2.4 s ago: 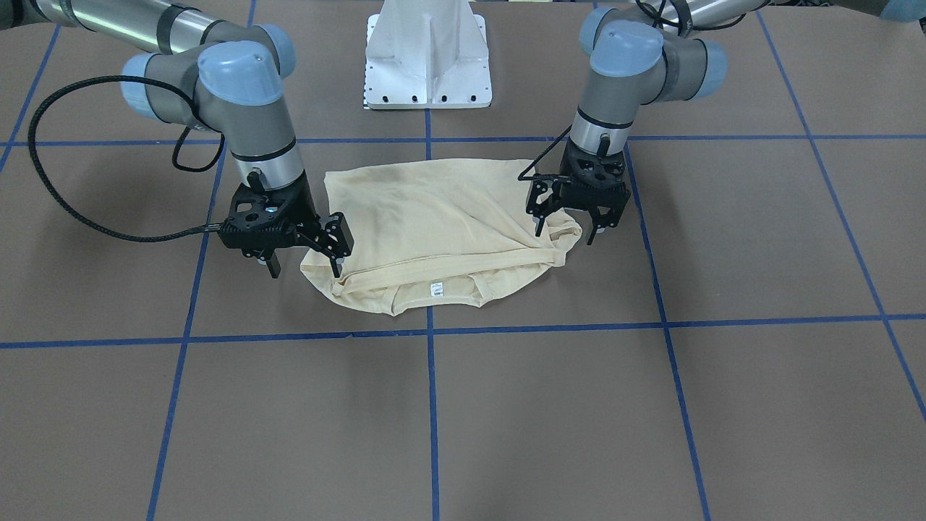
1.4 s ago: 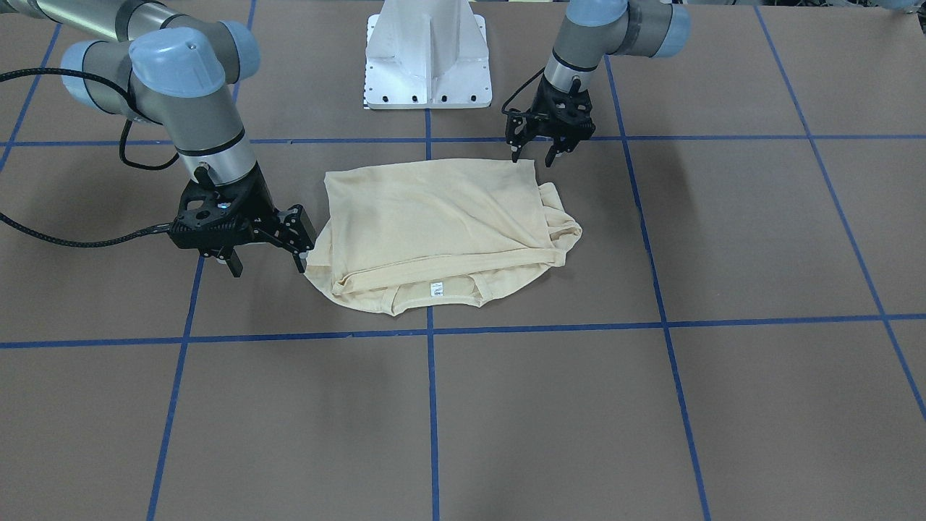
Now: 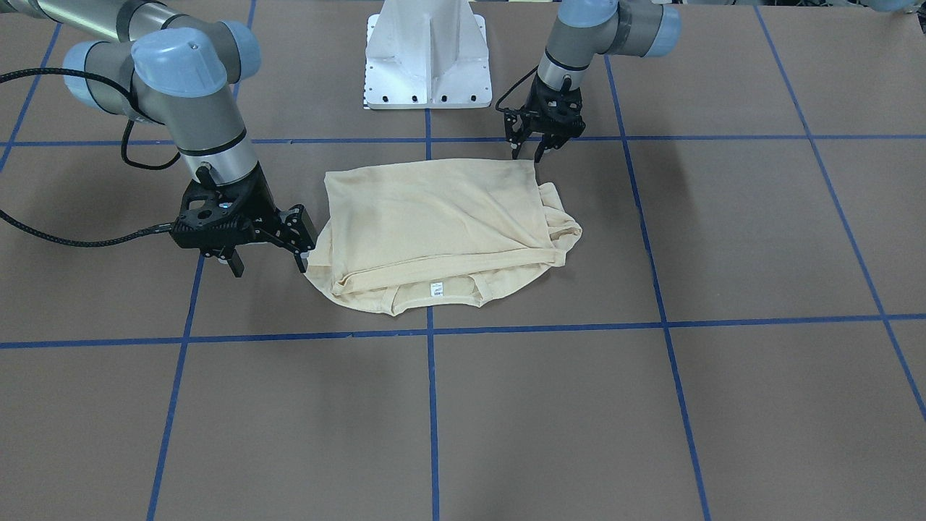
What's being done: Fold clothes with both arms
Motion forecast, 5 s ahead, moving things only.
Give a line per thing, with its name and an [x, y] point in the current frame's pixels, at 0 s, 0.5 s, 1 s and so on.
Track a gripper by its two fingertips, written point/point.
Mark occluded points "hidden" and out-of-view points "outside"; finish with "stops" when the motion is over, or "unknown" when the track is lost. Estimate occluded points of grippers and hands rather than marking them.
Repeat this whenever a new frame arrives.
cream T-shirt: [441, 234] [441, 234] [444, 237] [466, 263] [488, 289] [508, 313] stops
robot's left gripper: [535, 160]/[515, 157] [530, 161]/[518, 159] [532, 170]/[532, 170] [581, 224]/[581, 224] [620, 338]/[620, 338] [588, 421]/[588, 421] [628, 425]/[606, 420] [670, 404]/[612, 389] [664, 397]/[607, 380] stops
robot's right gripper: [303, 269]/[244, 274] [303, 269]/[244, 274] [304, 269]/[245, 274] [306, 269]/[247, 273] [310, 266]/[252, 270] [315, 264]/[257, 268] [341, 258]/[285, 262] [417, 270]/[365, 265] [446, 262]/[408, 257] [440, 260]/[415, 256] [432, 257]/[425, 256]

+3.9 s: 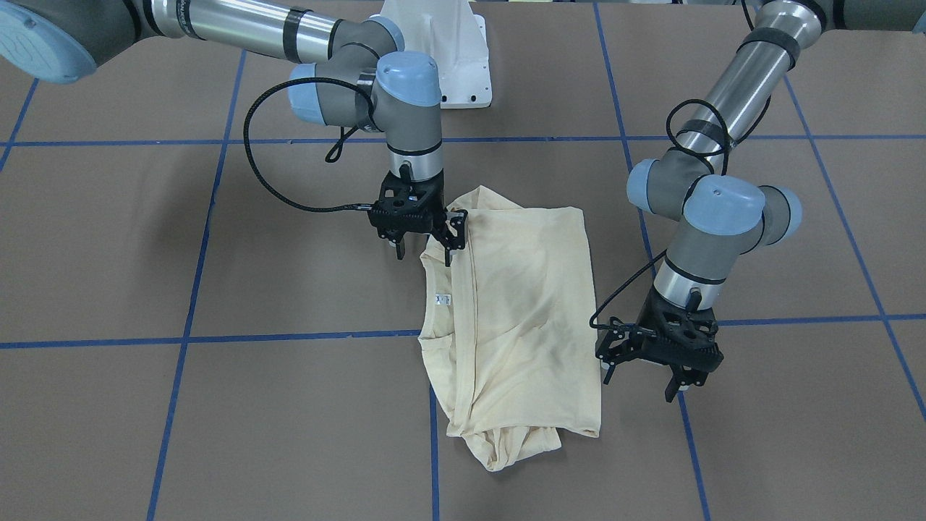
cream T-shirt: [512, 321] [511, 320] [509, 319] [508, 318] [485, 303] [462, 288] [445, 278] stops
robot's right gripper: [447, 262]/[406, 256] [441, 261]/[415, 257] [434, 258]/[424, 256] [418, 249]/[417, 249] [363, 225]/[362, 225] [358, 213]/[358, 213] [363, 208]/[359, 208] [378, 222]/[340, 221] [418, 245]/[368, 241] [412, 250]/[364, 246] [395, 253]/[346, 251]

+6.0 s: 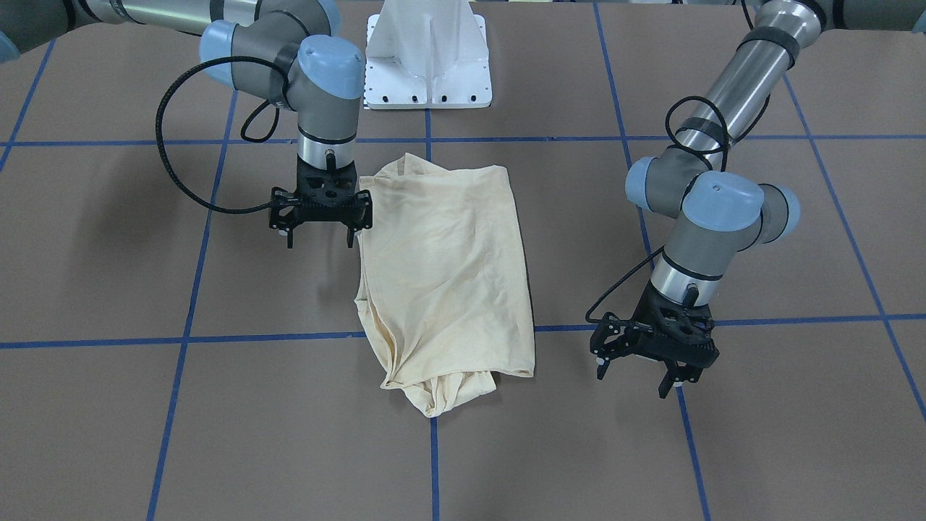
robot's left gripper: [658, 394]/[601, 376] [659, 393]/[602, 375] [661, 391]/[604, 374] [660, 390]/[603, 373] [657, 389]/[601, 371] [636, 347]/[581, 328] [583, 217]/[533, 195] [536, 166]/[492, 151] [533, 173]/[491, 163] [517, 177]/[491, 172] [510, 179]/[490, 175]
robot's right gripper: [346, 245]/[292, 246] [403, 276]/[347, 277] [410, 328]/[354, 327] [388, 341]/[334, 338] [327, 353]/[271, 353] [327, 318]/[264, 321] [319, 244]/[256, 248] [344, 208]/[286, 211] [352, 199]/[296, 202] stops

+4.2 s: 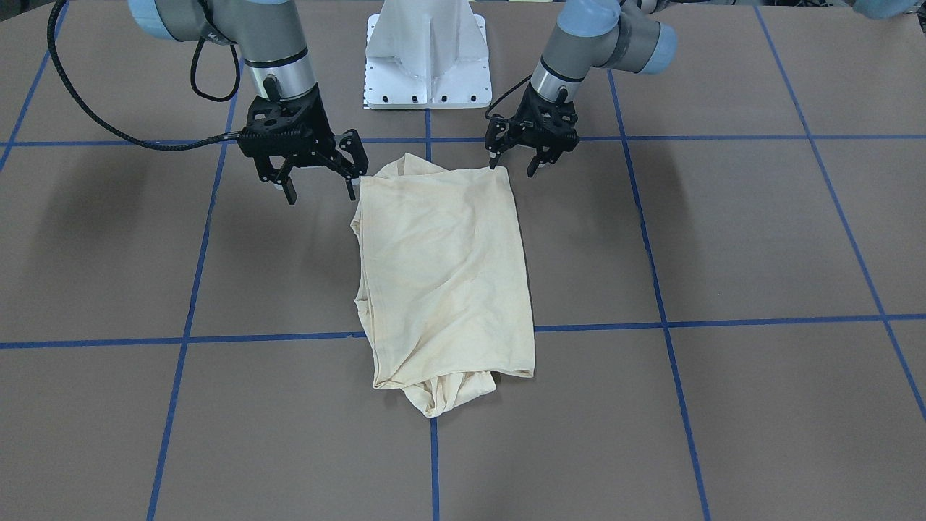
robot's left gripper: [530, 174]/[491, 165] [513, 179]/[490, 174] [509, 179]/[491, 175] [502, 178]/[497, 177] [497, 174]/[497, 174] stops
robot's right gripper: [352, 198]/[297, 202] [352, 198]/[297, 202] [352, 197]/[297, 201] [354, 194]/[299, 198] [374, 178]/[325, 178] [382, 180]/[340, 178] [381, 201]/[347, 200] [374, 213]/[347, 212] [370, 215]/[352, 214] [369, 215]/[357, 215] [369, 214]/[362, 214]

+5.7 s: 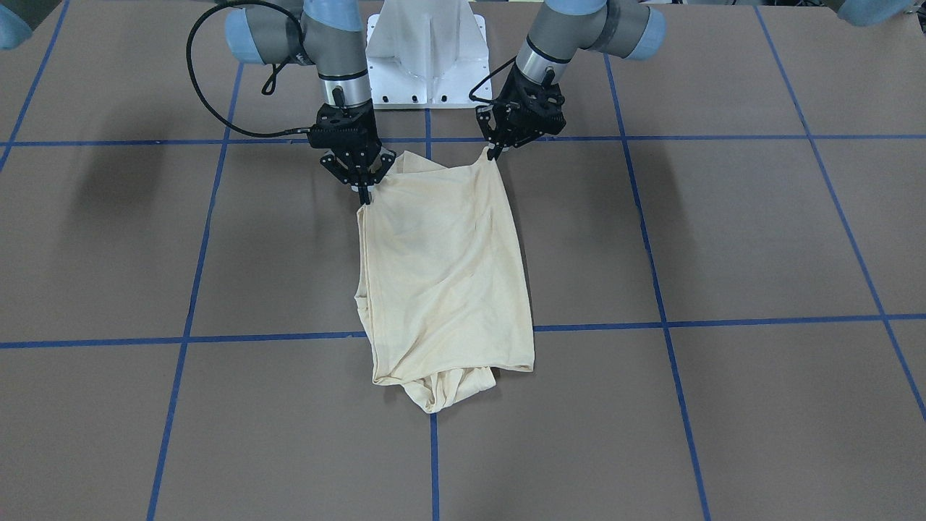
cream T-shirt: [443, 275] [425, 230] [423, 232] [421, 239] [420, 246] [420, 257] [418, 266] [417, 274] stops
robot's left gripper: [491, 157]/[490, 157] [479, 111]/[478, 111] [482, 99]/[481, 98] [486, 140]/[485, 140] [496, 189]/[495, 189] [494, 249]/[493, 249] [497, 303]/[496, 303] [512, 308]/[481, 305] [571, 284]/[516, 268] [593, 283]/[538, 264] [595, 283]/[539, 264]
robot's right gripper: [367, 201]/[366, 201] [357, 140]/[356, 140] [347, 144]/[346, 145] [352, 190]/[351, 190] [352, 208]/[351, 208] [352, 239]/[350, 239] [340, 263]/[338, 263] [362, 264]/[333, 262] [404, 241]/[349, 240] [422, 230]/[375, 233] [428, 244]/[389, 248]

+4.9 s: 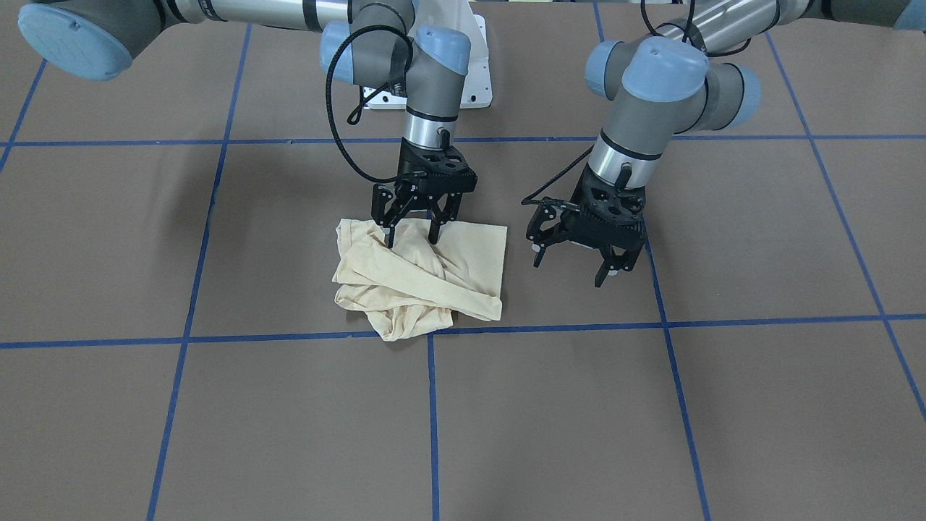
robot's left gripper: [595, 283]/[539, 264] [594, 283]/[539, 265] [594, 283]/[539, 264] [594, 283]/[539, 264] [594, 281]/[538, 263] [622, 230]/[563, 213] [716, 175]/[648, 160] [891, 168]/[810, 153] outside/[918, 189] outside/[920, 161] outside
robot's right gripper: [429, 243]/[390, 246] [399, 261]/[394, 262] [370, 305]/[367, 305] [393, 342]/[365, 348] [409, 326]/[352, 341] [320, 285]/[254, 293] [164, 254]/[84, 264] outside outside outside outside

